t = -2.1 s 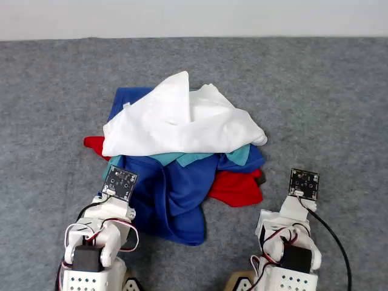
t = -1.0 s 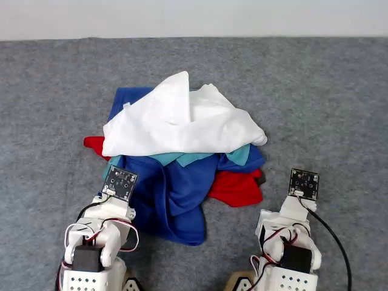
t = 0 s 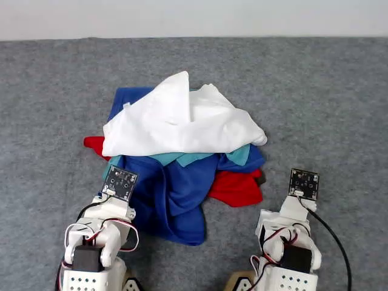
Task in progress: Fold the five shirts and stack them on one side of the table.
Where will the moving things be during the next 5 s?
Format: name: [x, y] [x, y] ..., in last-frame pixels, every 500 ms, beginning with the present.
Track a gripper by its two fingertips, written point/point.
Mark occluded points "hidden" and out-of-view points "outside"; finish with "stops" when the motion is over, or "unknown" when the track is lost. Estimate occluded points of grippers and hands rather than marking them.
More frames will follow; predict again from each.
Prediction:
white shirt: [182, 123] [182, 123] [182, 123] [182, 123] [182, 123] [182, 123] [182, 123] [170, 119] [104, 103] [44, 97] [14, 126]
teal shirt: [181, 136] [181, 136] [181, 136] [181, 136] [181, 136] [181, 136] [181, 136] [168, 135] [103, 131] [43, 132] [9, 156]
left gripper: [114, 223]/[119, 224] [111, 219]/[116, 221] [113, 206]/[119, 210] [119, 187]/[128, 194] [126, 169]/[137, 178] [140, 145]/[167, 170] [156, 132]/[180, 161] [151, 129]/[171, 155] [81, 110]/[93, 124] [25, 96]/[30, 99] outside

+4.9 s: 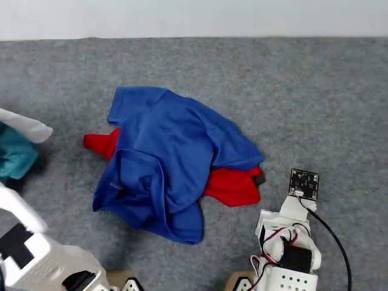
teal shirt: [8, 153] [13, 170] [13, 170] [13, 170] [13, 170] [13, 170] [13, 170] [13, 170] [13, 170] hidden hidden
blue shirt: [170, 162] [170, 162] [170, 162] [170, 162] [170, 162] [170, 162] [173, 160] [152, 145] [79, 115] [46, 116] [26, 125]
red shirt: [185, 162] [185, 162] [185, 162] [185, 162] [185, 162] [185, 162] [184, 162] [181, 151] [144, 134] [107, 139] [71, 149]
left gripper: outside outside [24, 132]/[65, 147] [115, 159]/[150, 184] [155, 169]/[182, 198] [170, 161]/[198, 189] [182, 161]/[191, 170] [146, 121]/[152, 125] [51, 90]/[57, 92] outside outside

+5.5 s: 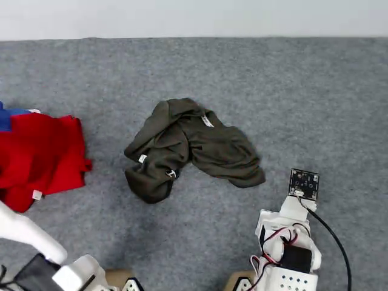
left gripper: outside outside [48, 171]/[90, 183] [54, 174]/[93, 185] [63, 178]/[97, 189] [68, 181]/[100, 191] stops
right gripper: [291, 227]/[286, 226] [291, 227]/[286, 226] [291, 227]/[286, 226] [291, 227]/[286, 226] [291, 227]/[286, 226] [290, 220]/[284, 219] [286, 203]/[279, 204] [283, 186]/[274, 188] [276, 176]/[264, 181] [267, 172]/[251, 179] [259, 166]/[248, 172]

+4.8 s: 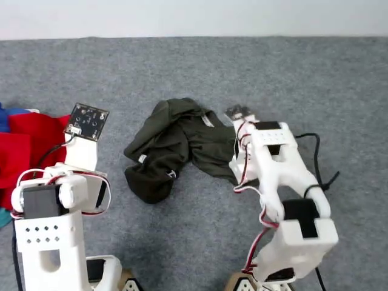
dark olive printed shirt: [189, 149] [187, 148] [182, 141] [176, 123] [176, 107] [165, 98] [152, 108] [162, 129] [171, 150] [177, 163] [177, 164]
left gripper: [69, 182]/[100, 193] [69, 182]/[100, 193] [69, 182]/[100, 193] [68, 182]/[99, 192] [63, 181]/[97, 190] [57, 181]/[94, 187] [69, 177]/[105, 183] [104, 167]/[134, 178] [140, 157]/[164, 173] [163, 153]/[183, 171] [165, 156]/[183, 172]
right gripper: [262, 169]/[244, 178] [257, 158]/[251, 161] [255, 123]/[249, 126] [245, 69]/[239, 72] [219, 27]/[212, 29] [178, 1]/[170, 3] [156, 15]/[149, 17] [193, 52]/[187, 55] [231, 89]/[226, 93] [257, 113]/[253, 116] [262, 114]/[258, 118]

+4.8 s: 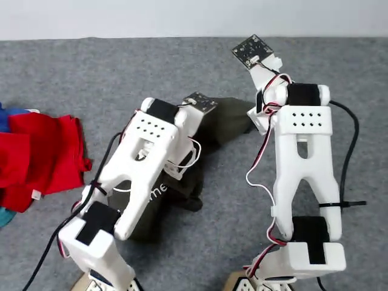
dark olive printed shirt: [177, 164] [177, 164] [177, 164] [177, 164] [177, 164] [178, 164] [179, 158] [178, 152] [175, 129] [178, 105] [189, 112]
left gripper: [165, 156]/[184, 172] [165, 156]/[183, 172] [167, 160]/[182, 173] [162, 156]/[179, 170] [167, 163]/[177, 173] [179, 165]/[183, 170] [150, 139]/[155, 142] [105, 121]/[110, 124] [53, 82]/[59, 85] [4, 38]/[11, 40] [1, 43]/[6, 45]
right gripper: [262, 114]/[258, 118] [262, 114]/[258, 118] [263, 114]/[258, 118] [262, 114]/[258, 118] [262, 114]/[258, 118] [262, 114]/[258, 118] [283, 114]/[279, 117] [308, 103]/[304, 106] [321, 61]/[316, 65] [344, 16]/[338, 19] [379, 12]/[373, 16]

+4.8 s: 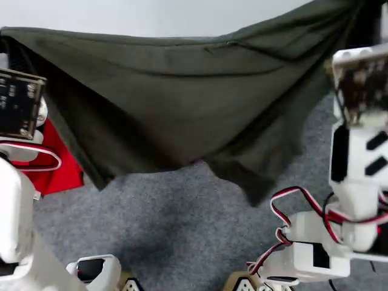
dark olive printed shirt: [185, 103] [194, 124] [196, 133] [197, 142] [198, 142] [195, 112] [200, 130] [204, 149] [205, 156] [205, 160] [206, 160]
left gripper: [1, 34]/[7, 35] [0, 56]/[5, 59] [28, 60]/[33, 64] [56, 64]/[62, 68] [82, 62]/[88, 65] [98, 33]/[104, 36] [103, 83]/[108, 87] [108, 133]/[112, 137] [111, 155]/[115, 159] [112, 161]/[115, 169] [110, 155]/[112, 176]
right gripper: [373, 1]/[366, 4] [387, 29]/[383, 33] [364, 34]/[359, 38] [340, 39]/[335, 43] [316, 38]/[311, 41] [290, 12]/[284, 15] [292, 61]/[287, 64] [294, 110]/[289, 114] [291, 155]/[286, 158] [297, 172]/[291, 178] [307, 171]/[293, 187]

